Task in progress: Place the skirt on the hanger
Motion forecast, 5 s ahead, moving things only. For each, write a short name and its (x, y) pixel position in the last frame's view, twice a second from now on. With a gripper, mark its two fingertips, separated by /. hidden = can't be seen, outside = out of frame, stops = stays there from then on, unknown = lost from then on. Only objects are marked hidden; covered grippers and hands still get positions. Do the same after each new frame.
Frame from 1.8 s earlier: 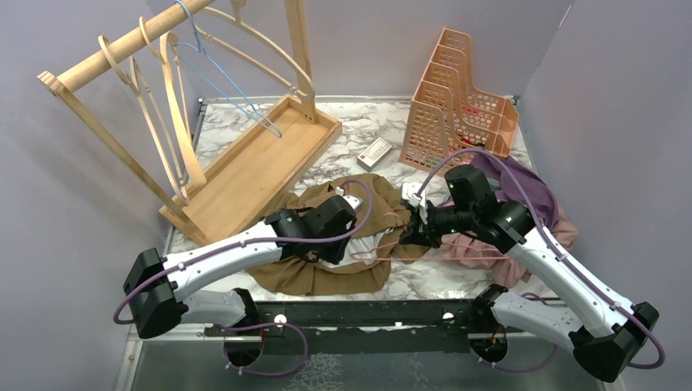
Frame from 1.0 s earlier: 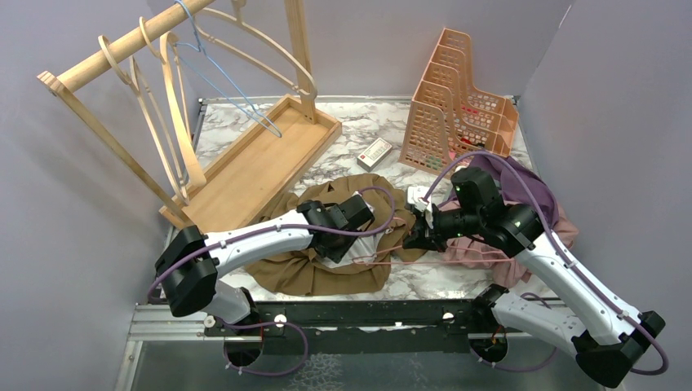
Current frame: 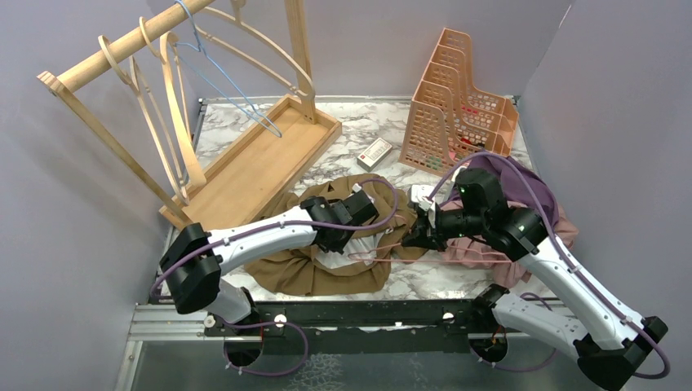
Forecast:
pink wire hanger: (418, 248) (405, 249) (393, 249) (391, 249) (391, 249) (389, 249) (385, 246) (382, 245) stops
robot's left gripper: (332, 244)/(332, 244) (324, 237)/(324, 237) (323, 238)/(323, 238) (322, 235)/(322, 235) (319, 234)/(319, 234) (313, 230)/(313, 230) (312, 229)/(312, 229) (333, 234)/(333, 234) (328, 227)/(339, 227) (306, 234)/(327, 230) (305, 230)/(328, 225)
robot's right gripper: (402, 241)/(402, 241) (393, 242)/(393, 242) (386, 232)/(386, 232) (382, 233)/(382, 232) (380, 233)/(380, 233) (380, 233)/(380, 232) (376, 230)/(376, 230) (370, 228)/(370, 228) stops

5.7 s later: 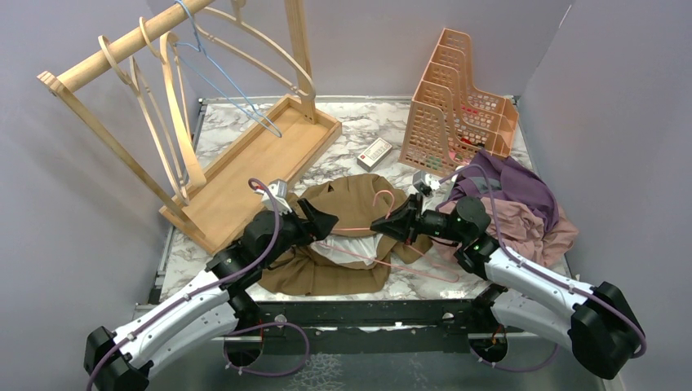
pink wire hanger: (382, 241) (382, 240) (382, 239) (382, 239) (381, 235) (380, 232) (378, 228) (369, 223) (356, 227) stops
robot's left gripper: (316, 221)/(336, 217) (303, 227)/(325, 221) (309, 226)/(332, 221) (308, 227)/(330, 222) (324, 224)/(343, 222) (319, 222)/(339, 224) (297, 205)/(320, 208) (318, 201)/(337, 221) (348, 223)/(350, 229) (350, 231)/(350, 231) (347, 230)/(347, 230)
robot's right gripper: (372, 223)/(372, 223) (372, 222)/(372, 222) (371, 221)/(371, 221) (371, 221)/(371, 220) (371, 220)/(371, 219) (370, 215)/(370, 215) (370, 210)/(370, 210) (357, 210)/(357, 210) (357, 222)/(357, 222) (363, 232)/(359, 218) (380, 224)/(380, 216)

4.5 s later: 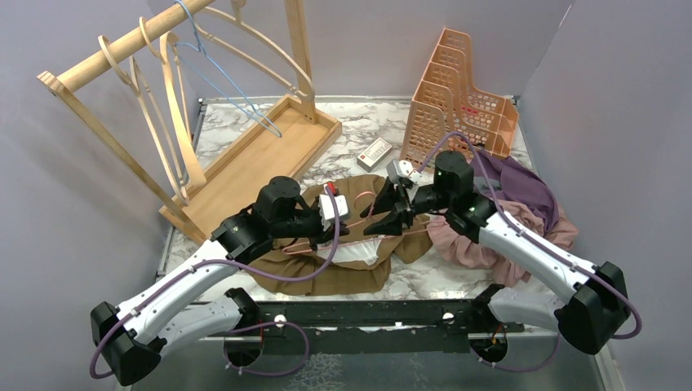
pink wire hanger: (355, 228) (355, 229) (355, 225) (353, 219) (349, 215) (344, 211) (338, 208) (335, 206) (334, 209) (325, 217) (318, 226)
robot's left gripper: (350, 231)/(350, 231) (348, 230)/(348, 230) (350, 220)/(354, 230) (363, 197)/(373, 212) (372, 205)/(372, 205) (355, 190)/(355, 190) (347, 181)/(347, 181) (343, 177)/(343, 177) (343, 180)/(343, 180) (332, 189)/(332, 189) (327, 210)/(327, 210)
robot's right gripper: (364, 231)/(360, 217) (380, 223)/(381, 217) (381, 215)/(381, 215) (379, 211)/(379, 210) (378, 215)/(378, 212) (394, 201)/(400, 193) (403, 225)/(410, 222) (390, 240)/(401, 235) (393, 237)/(396, 236) (398, 223)/(398, 223) (400, 201)/(400, 201)

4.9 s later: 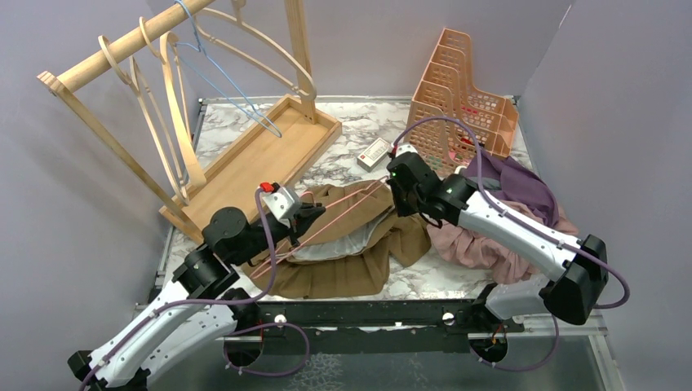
robot's left gripper: (325, 207)/(325, 207) (333, 221)/(333, 221) (333, 223)/(333, 223) (330, 217)/(330, 217) (331, 218)/(331, 218) (333, 219)/(333, 219) (335, 217)/(335, 217) (335, 215)/(335, 215) (335, 216)/(335, 216) (330, 212)/(330, 212) (329, 211)/(329, 211)

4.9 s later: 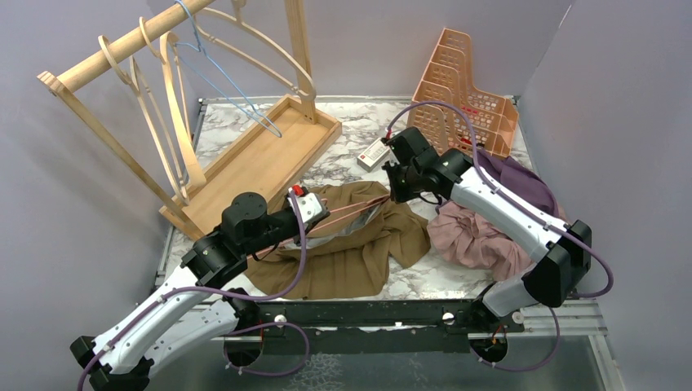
pink wire hanger: (319, 224) (318, 223) (316, 220) (314, 218) (313, 217) (312, 214) (321, 201) (331, 200) stops
robot's left gripper: (329, 211)/(329, 211) (329, 210)/(329, 210) (322, 204)/(322, 204) (324, 204)/(324, 204) (324, 202)/(324, 202) (325, 203)/(325, 203) (329, 176)/(329, 176) (339, 171)/(339, 171) (346, 182)/(346, 182) (348, 190)/(348, 190) (342, 194)/(342, 194)
robot's right gripper: (393, 197)/(393, 197) (385, 197)/(385, 197) (393, 193)/(393, 193) (393, 190)/(393, 190) (391, 172)/(391, 172) (384, 165)/(384, 165) (398, 155)/(398, 155) (392, 183)/(392, 183) (398, 176)/(398, 176) stops

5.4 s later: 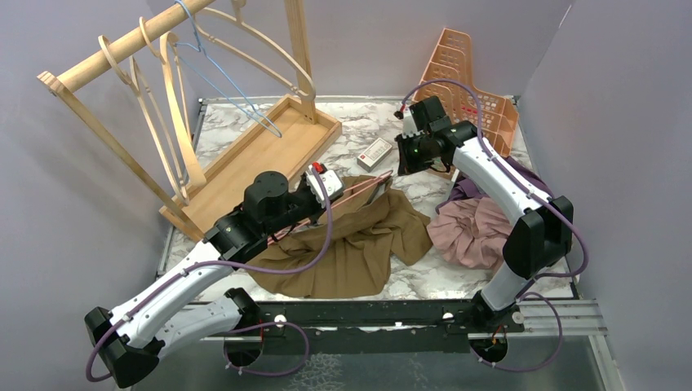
robot's left gripper: (342, 192)/(342, 192) (343, 193)/(343, 193) (344, 193)/(344, 193) (345, 194)/(345, 194) (345, 194)/(345, 194) (343, 193)/(343, 193) (344, 190)/(344, 190) (349, 184)/(349, 184) (348, 172)/(348, 172) (343, 194)/(343, 194) (344, 199)/(344, 199)
robot's right gripper: (400, 173)/(400, 173) (400, 174)/(400, 174) (400, 174)/(400, 174) (398, 174)/(398, 174) (395, 171)/(395, 171) (394, 174)/(394, 174) (387, 176)/(387, 176) (383, 173)/(388, 170) (407, 157)/(417, 141) (406, 183)/(409, 161) (404, 200)/(404, 198)

